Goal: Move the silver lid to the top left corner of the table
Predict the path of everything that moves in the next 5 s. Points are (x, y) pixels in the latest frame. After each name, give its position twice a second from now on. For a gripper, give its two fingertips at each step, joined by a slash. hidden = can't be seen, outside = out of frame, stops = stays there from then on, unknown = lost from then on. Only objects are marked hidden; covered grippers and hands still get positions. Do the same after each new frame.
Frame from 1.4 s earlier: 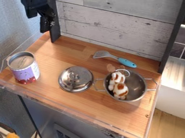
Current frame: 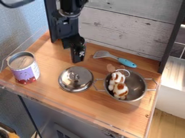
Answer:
silver lid: (76, 79) (76, 79) (76, 79) (76, 79) (76, 80) (74, 78) (70, 58) (67, 48) (65, 45) (63, 43) (64, 45)
black robot gripper: (78, 62)/(75, 54) (79, 69)/(75, 60) (80, 75)/(75, 66) (81, 82)/(76, 72) (80, 82)/(77, 76) (77, 79)/(75, 75) (73, 61)/(72, 57) (71, 52)/(69, 47) (68, 49)/(66, 44) (66, 46)/(65, 42) (67, 48)/(65, 44)

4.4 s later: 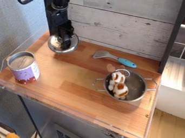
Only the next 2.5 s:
silver lid: (63, 43) (64, 45) (64, 47) (64, 48) stops
black robot gripper: (66, 46)/(64, 42) (67, 48)/(65, 44) (67, 49)/(65, 45) (68, 49)/(65, 45) (71, 48)/(65, 43) (73, 47)/(64, 41)

